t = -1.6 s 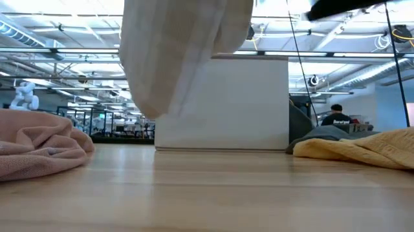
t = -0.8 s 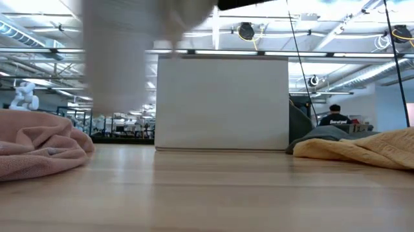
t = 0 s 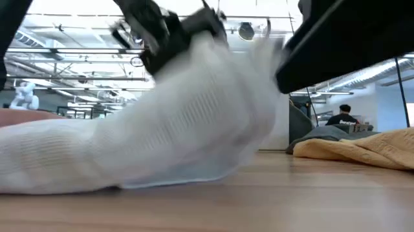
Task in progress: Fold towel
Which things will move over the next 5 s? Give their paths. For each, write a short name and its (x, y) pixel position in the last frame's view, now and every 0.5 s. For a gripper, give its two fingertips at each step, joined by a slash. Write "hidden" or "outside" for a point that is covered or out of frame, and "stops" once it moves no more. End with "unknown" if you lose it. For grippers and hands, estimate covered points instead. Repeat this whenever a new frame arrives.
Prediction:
white plaid towel: (168, 132) (212, 136) (239, 139) (239, 140) (236, 141) (234, 142) (239, 136) (238, 103) (235, 97) (231, 101) (218, 108)
robot's left gripper: (194, 94)/(190, 90) (245, 120)/(236, 109) (255, 92)/(241, 78) (218, 88)/(199, 71) (139, 113)/(76, 96) (182, 152)/(137, 173) (161, 157)/(156, 160) (165, 37)/(163, 37) (192, 40)/(191, 40) (193, 42)/(192, 42) (195, 44)/(194, 45)
robot's right gripper: (280, 85)/(267, 82) (335, 116)/(315, 106) (349, 99)/(310, 82) (355, 136)/(315, 105) (324, 164)/(305, 140) (297, 145)/(297, 145) (293, 128)/(293, 128) (298, 41)/(298, 41) (293, 58)/(293, 58) (291, 59)/(272, 55) (264, 97)/(250, 87)

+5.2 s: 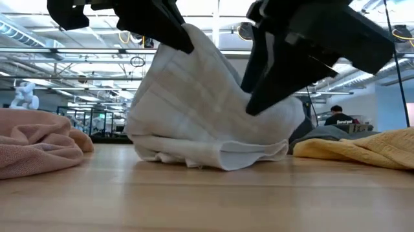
white plaid towel: (210, 111) (210, 110) (199, 107) (183, 106) (189, 111) (192, 113) (206, 117) (217, 114) (217, 101) (217, 91) (224, 107)
robot's left gripper: (195, 45)/(194, 45) (193, 46)/(192, 46) (187, 39)/(186, 40) (183, 38)/(181, 39) (178, 37)/(167, 44) outside (190, 135)/(171, 150) (193, 121)/(180, 131) (190, 79)/(175, 88) (188, 94)/(171, 100) (168, 117)/(155, 126)
robot's right gripper: (251, 111)/(244, 93) (241, 78)/(240, 61) (224, 114)/(224, 98) (214, 120)/(213, 111) (214, 121)/(214, 120) (220, 126)/(220, 125) (224, 124)/(224, 123) (235, 121)/(235, 120) (242, 100)/(242, 99) (237, 59)/(237, 59) (243, 114)/(242, 114)

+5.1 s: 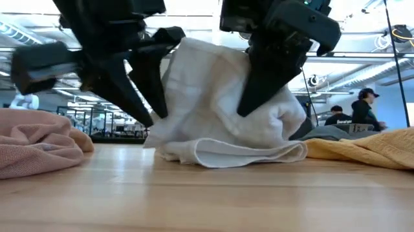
white plaid towel: (225, 110) (209, 96) (204, 97) (206, 101) (210, 104) (220, 109) (201, 111) (181, 119) (181, 129) (177, 132) (169, 133)
pink towel: (40, 143) (40, 143) (40, 143) (40, 144) (41, 144) (40, 144) (36, 139) stops
robot's left gripper: (165, 117)/(151, 125) (189, 97)/(175, 110) (182, 126)/(167, 140) (199, 159)/(177, 185) (206, 153)/(182, 184) (190, 177)/(189, 178) (135, 198)/(134, 198) (83, 148)/(83, 148) (135, 155)/(133, 156) (136, 124)/(106, 127) (155, 58)/(131, 49)
robot's right gripper: (242, 113)/(241, 113) (231, 77)/(230, 77) (221, 80)/(221, 80) (215, 82)/(215, 83) (215, 82)/(215, 83) (222, 87)/(221, 88) (229, 76)/(228, 77) (216, 75)/(216, 75) (206, 135)/(206, 134) (208, 141)/(208, 138) (214, 141)/(211, 136)

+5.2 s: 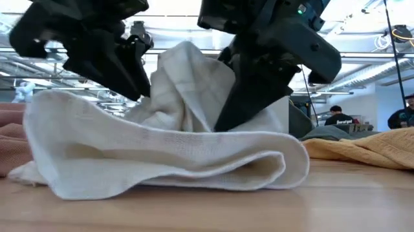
white plaid towel: (165, 134) (174, 128) (177, 127) (175, 128) (173, 127) (162, 126) (160, 125) (173, 123) (176, 122) (171, 125) (168, 128)
robot's left gripper: (150, 94)/(135, 97) (152, 96)/(143, 101) (140, 94)/(130, 96) (110, 84)/(98, 74) (128, 108)/(122, 86) (165, 102)/(170, 81) (192, 105)/(201, 95) (187, 71)/(187, 71) (144, 59)/(143, 59) (137, 72)/(137, 72) (141, 66)/(140, 66)
robot's right gripper: (219, 131)/(214, 126) (222, 93)/(217, 88) (254, 73)/(244, 70) (319, 47)/(296, 48) (332, 121)/(297, 105) (255, 138)/(245, 118) (261, 158)/(248, 137) (287, 191)/(286, 189) (291, 195)/(290, 194) stops

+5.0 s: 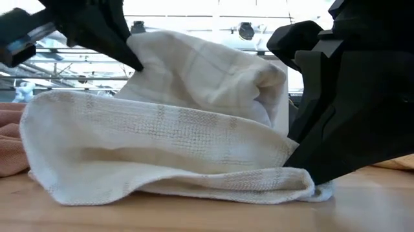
white plaid towel: (168, 128) (188, 140) (165, 135) (149, 135) (136, 134) (135, 134) (134, 133) (118, 127) (106, 122) (120, 128) (114, 138)
robot's left gripper: (141, 66)/(140, 66) (122, 117)/(122, 117) (124, 96)/(123, 97) (90, 144)/(89, 144) (78, 185)/(77, 186) (60, 191)/(59, 192) (81, 174)/(80, 175) (39, 6)/(38, 6) outside (54, 148)/outside (36, 142)/outside
robot's right gripper: (293, 197)/(292, 196) (321, 187)/(314, 181) (303, 185)/(285, 166) (257, 172)/(249, 159) (276, 41)/(261, 41) (178, 57)/(185, 58) (193, 104)/(192, 111) (196, 103)/(194, 109) (179, 68)/(177, 78) (171, 47)/(169, 62) (92, 94)/(103, 101)

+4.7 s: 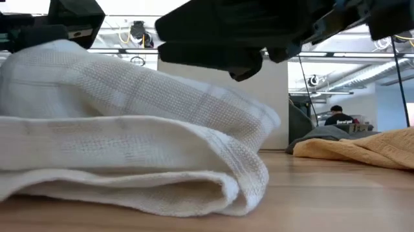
white plaid towel: (126, 132) (107, 142) (113, 145) (126, 147) (142, 147) (158, 155) (199, 149) (218, 147) (220, 146) (221, 144) (225, 138)
robot's left gripper: (66, 141)/(7, 171) (12, 150)/outside (12, 78)/outside (137, 45)/(117, 50) (147, 90)/(124, 93) (160, 147)/(137, 158) (180, 156)/(168, 167) (188, 154)/(177, 165) (190, 155)/(178, 164) (194, 154)/(181, 162) (194, 96)/(182, 98)
robot's right gripper: (163, 34)/(162, 52) (48, 139)/(67, 138) (116, 221)/(121, 206) (153, 215)/(151, 201) (159, 119)/(150, 116) outside outside (300, 30)/(273, 40) (257, 162)/(224, 132) (240, 189)/(228, 166) (227, 170)/(225, 166)

